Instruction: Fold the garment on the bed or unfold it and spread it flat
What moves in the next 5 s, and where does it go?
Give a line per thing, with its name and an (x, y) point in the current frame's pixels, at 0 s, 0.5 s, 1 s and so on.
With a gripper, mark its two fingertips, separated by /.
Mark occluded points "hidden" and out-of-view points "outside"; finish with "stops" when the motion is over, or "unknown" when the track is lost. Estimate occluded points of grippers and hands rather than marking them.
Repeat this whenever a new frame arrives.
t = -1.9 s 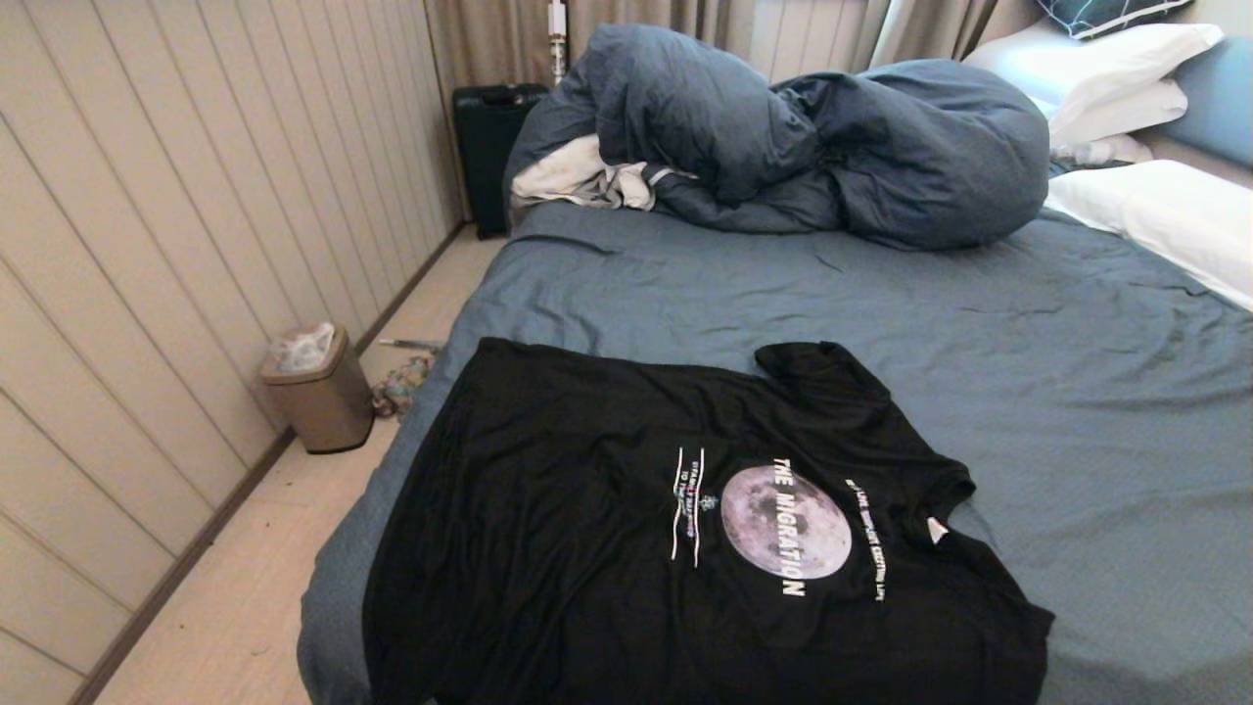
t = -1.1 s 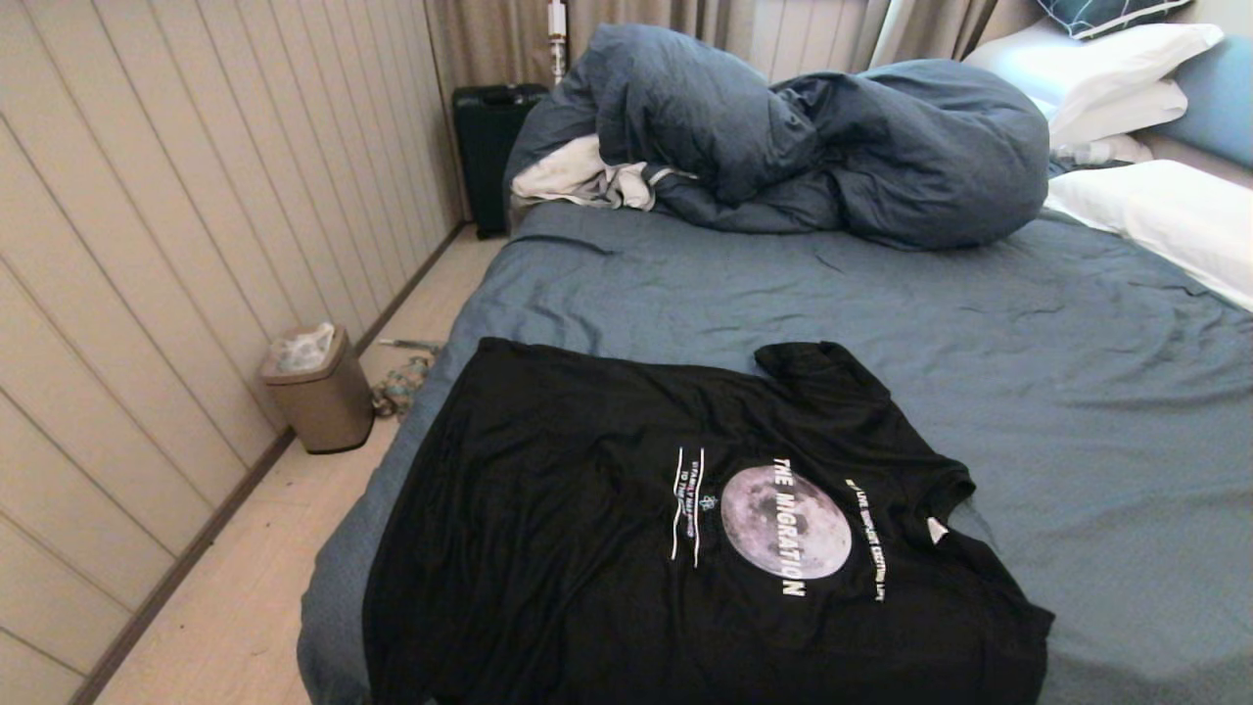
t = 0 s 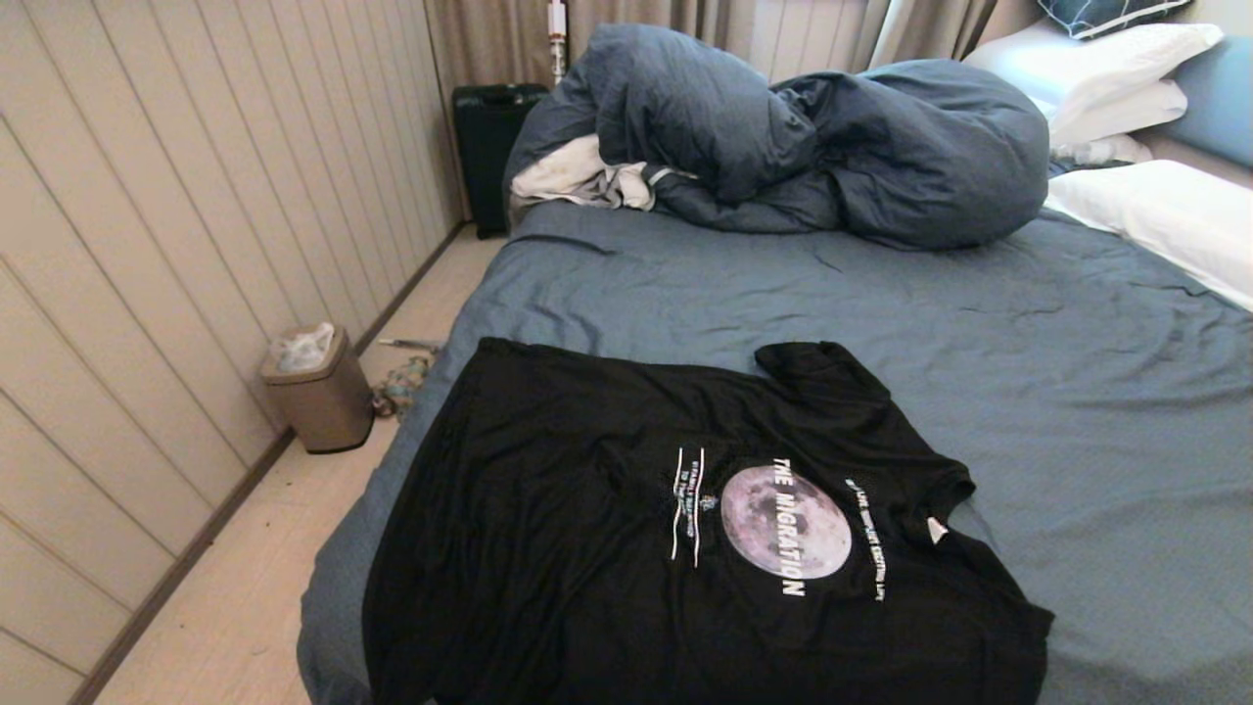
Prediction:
robot's left gripper: outside (136, 626)/(139, 626) (306, 589)/(307, 588) (368, 558)/(370, 557) (348, 581)/(368, 578) (361, 599)/(414, 596) (390, 608)/(455, 614) (414, 592)/(435, 592) (417, 580)/(419, 580) (403, 568)/(405, 568) (378, 578)/(424, 582)
robot's right gripper: outside (1140, 560)/(1144, 559) (1031, 563)/(1034, 564) (1109, 532)/(1113, 534) (1131, 470)/(1135, 472) (1107, 454)/(1111, 456) (1107, 461)/(1110, 463) (1123, 485)/(1126, 487) (1187, 646)/(1192, 647) (1172, 651)/(1177, 652) (1175, 629)/(1180, 630)

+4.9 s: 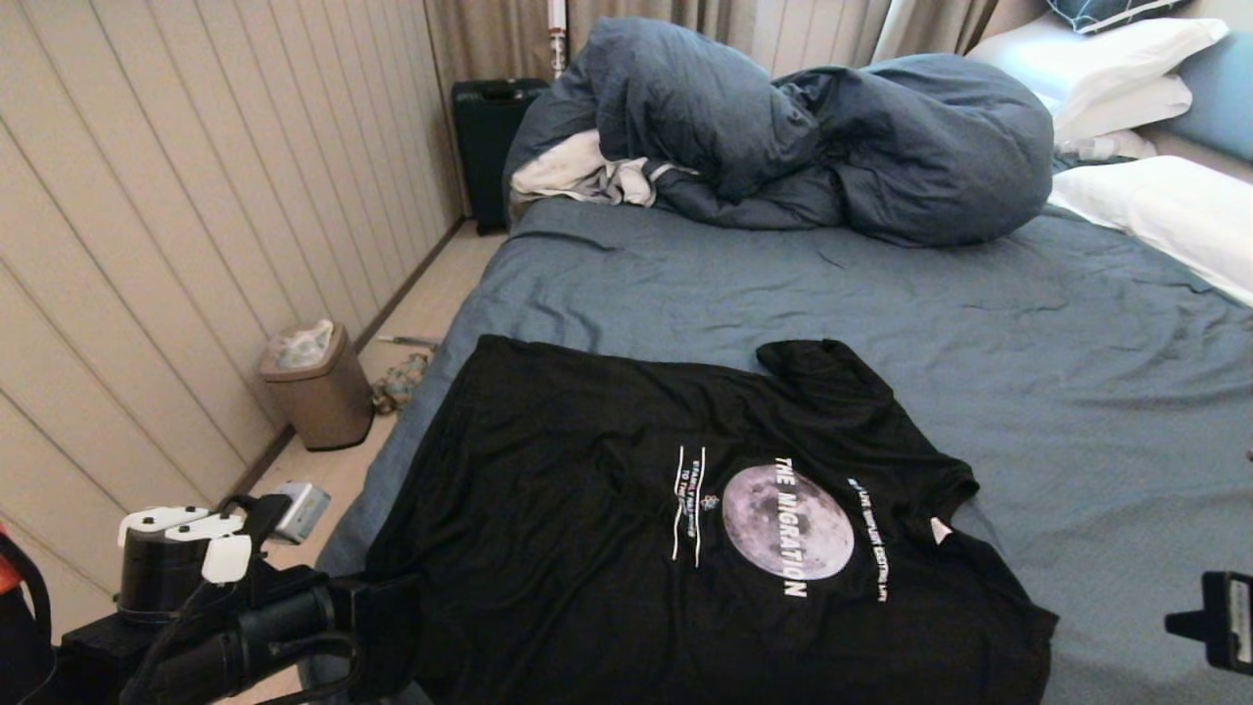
robot's left gripper: (384, 577)/(420, 580) (376, 576)/(438, 585) (387, 590)/(458, 608) (391, 581)/(461, 596) (421, 587)/(422, 588) (420, 588)/(421, 588) stops
robot's right gripper: (1174, 633)/(1178, 634) (1174, 626)/(1179, 627) (1172, 635)/(1176, 636) (1173, 633)/(1178, 634) (1178, 636)/(1182, 637) (1168, 671)/(1172, 672) (1086, 683)/(1153, 695) (986, 651)/(1078, 663) (949, 676)/(1051, 688) (960, 684)/(1025, 690) (994, 694)/(997, 694)

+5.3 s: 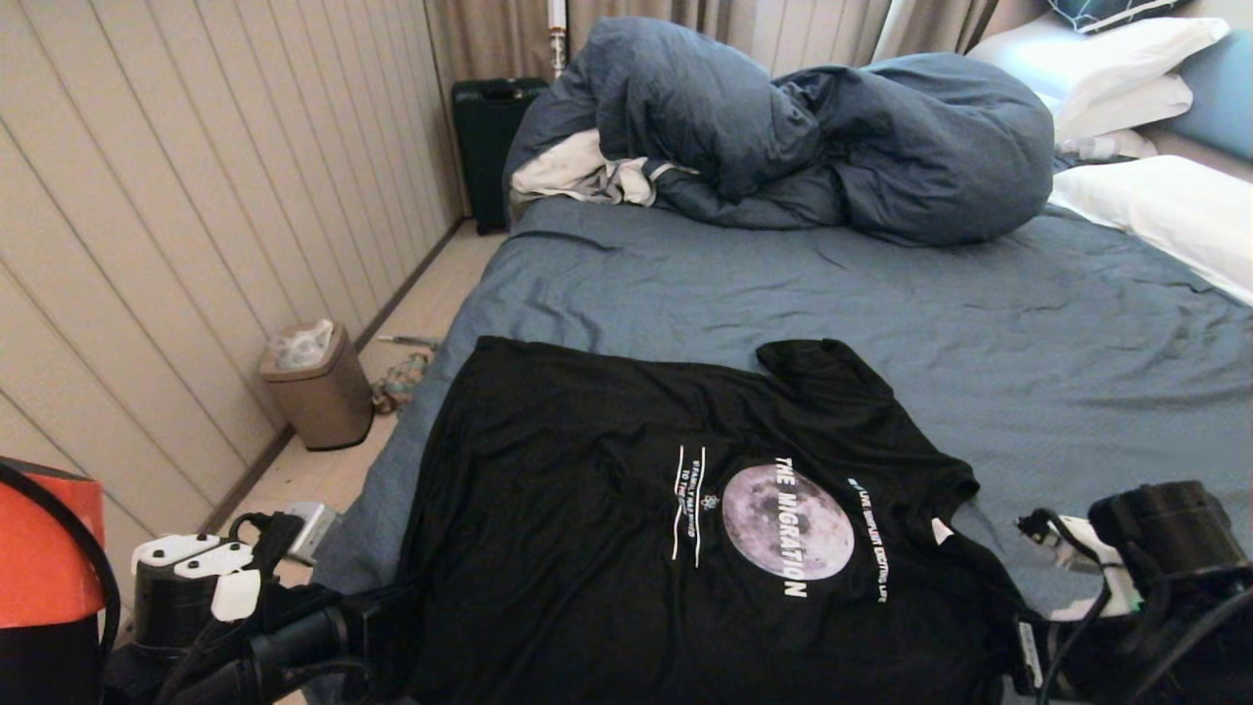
black T-shirt with moon print: (695, 544) (695, 541) (696, 538) (696, 534) (697, 531) (700, 517) (709, 497) stops
robot's left gripper: (411, 589)/(413, 589) (387, 571)/(389, 571) (373, 529)/(374, 529) (368, 512)/(369, 512) (363, 560)/(365, 560) (387, 492)/(388, 492) (407, 443)/(408, 442) (394, 446)/(418, 442) (349, 461)/(406, 450) (320, 487)/(391, 474) (336, 486)/(361, 481)
robot's right gripper: (993, 671)/(996, 672) (1025, 615)/(1028, 616) (1030, 575)/(1033, 576) (1024, 557)/(1027, 558) (1019, 571)/(1022, 572) (994, 508)/(996, 509) (943, 456)/(946, 457) (903, 454)/(932, 465) (912, 457)/(976, 482) (954, 483)/(1034, 513) (984, 520)/(988, 522)

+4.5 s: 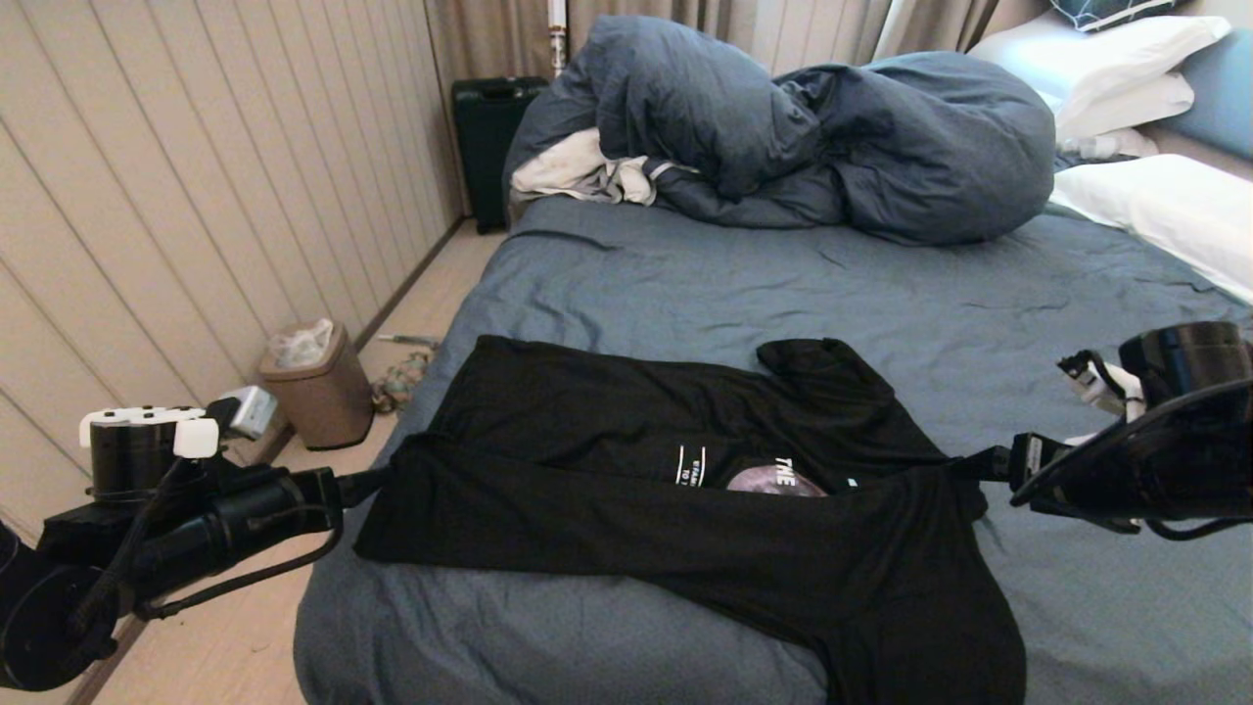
robot's left gripper: (320, 486)/(391, 473) (332, 487)/(367, 480) (337, 508)/(338, 507) (322, 519)/(346, 514) (347, 563)/(408, 558) (347, 544)/(420, 535) (355, 540)/(410, 533) (396, 545)/(397, 545) stops
robot's right gripper: (952, 480)/(1033, 510) (982, 520)/(988, 523) (1023, 532)/(1026, 534) (1046, 537)/(1049, 539) (1040, 530)/(1044, 532) (1025, 524)/(1028, 525) (1016, 520)/(1019, 521) (1015, 516)/(1018, 518) (1012, 547)/(1015, 548) (975, 574)/(1023, 589) (949, 613)/(1030, 625)

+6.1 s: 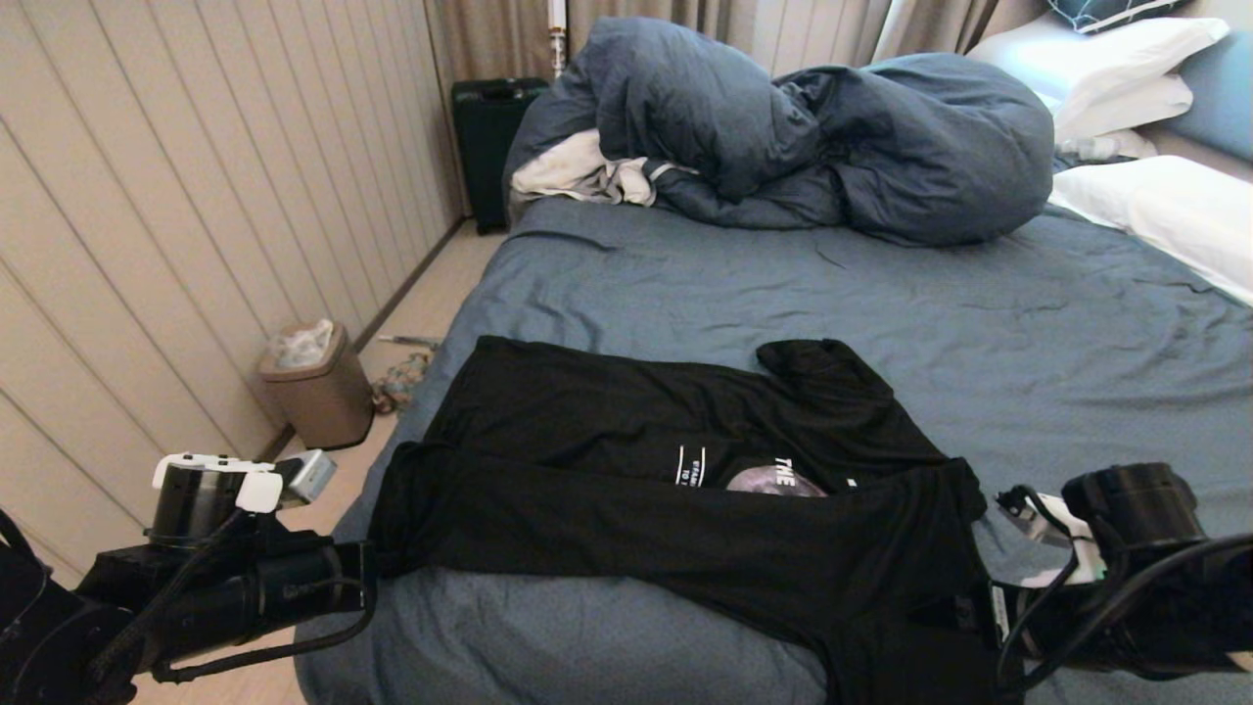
black T-shirt with moon print: (709, 497) (709, 497) (709, 497) (705, 518) (701, 539) (702, 544) (715, 531) (715, 522) (716, 513) stops
robot's left gripper: (396, 562)/(398, 561) (397, 563)/(399, 562) (399, 562)/(400, 562) (377, 593)/(379, 593) (343, 640)/(345, 640) (325, 656)/(327, 656) (311, 583)/(312, 583) (345, 505)/(347, 505) (391, 472)/(392, 472) (396, 495)/(397, 494) (370, 497)/(410, 495)
robot's right gripper: (915, 629)/(1007, 646) (949, 642)/(985, 647) (973, 642)/(976, 642) (1038, 703)/(1042, 703) outside outside outside (1079, 621)/(1082, 622) (976, 539)/(979, 540) (943, 540)/(951, 541) (919, 535)/(978, 543)

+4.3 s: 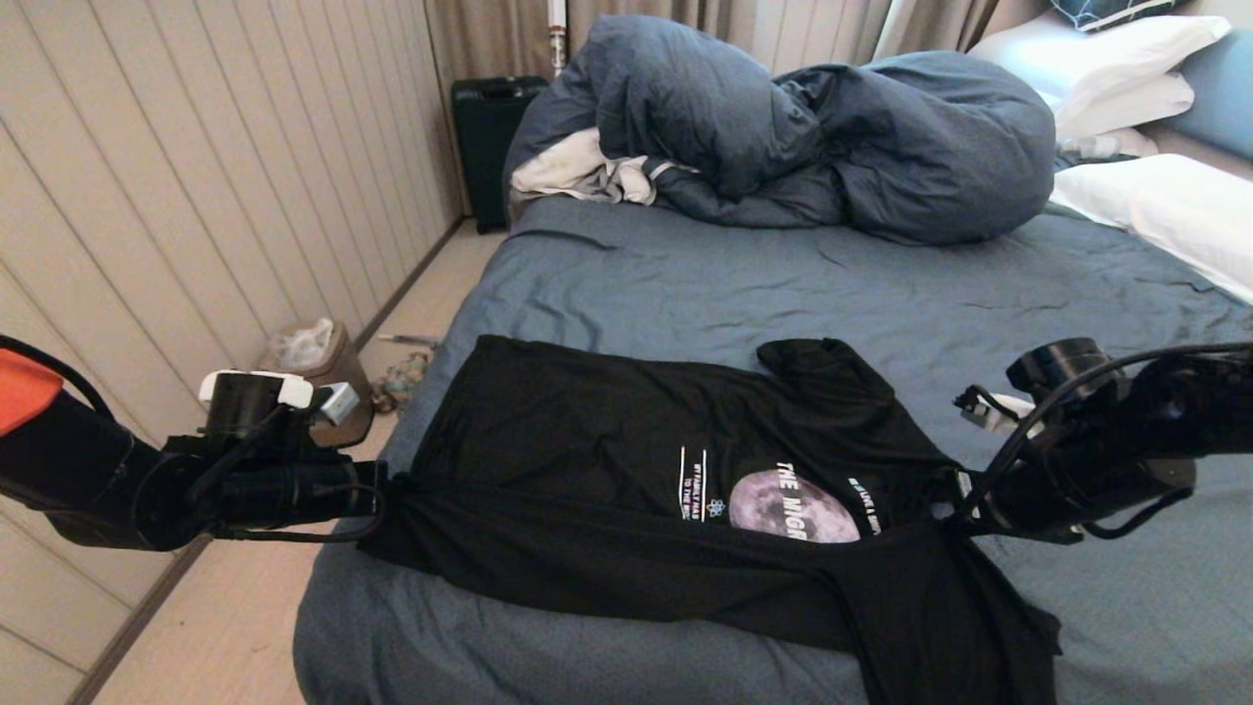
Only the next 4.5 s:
robot's left gripper: (397, 490)/(399, 490) (381, 499)/(408, 497) (337, 489)/(396, 484) (300, 514)/(323, 510) (334, 538)/(336, 538) stops
robot's right gripper: (949, 537)/(952, 537) (923, 540)/(970, 547) (928, 521)/(1006, 532) (1008, 565)/(1043, 570) outside outside outside outside outside (997, 523)/(1001, 524)

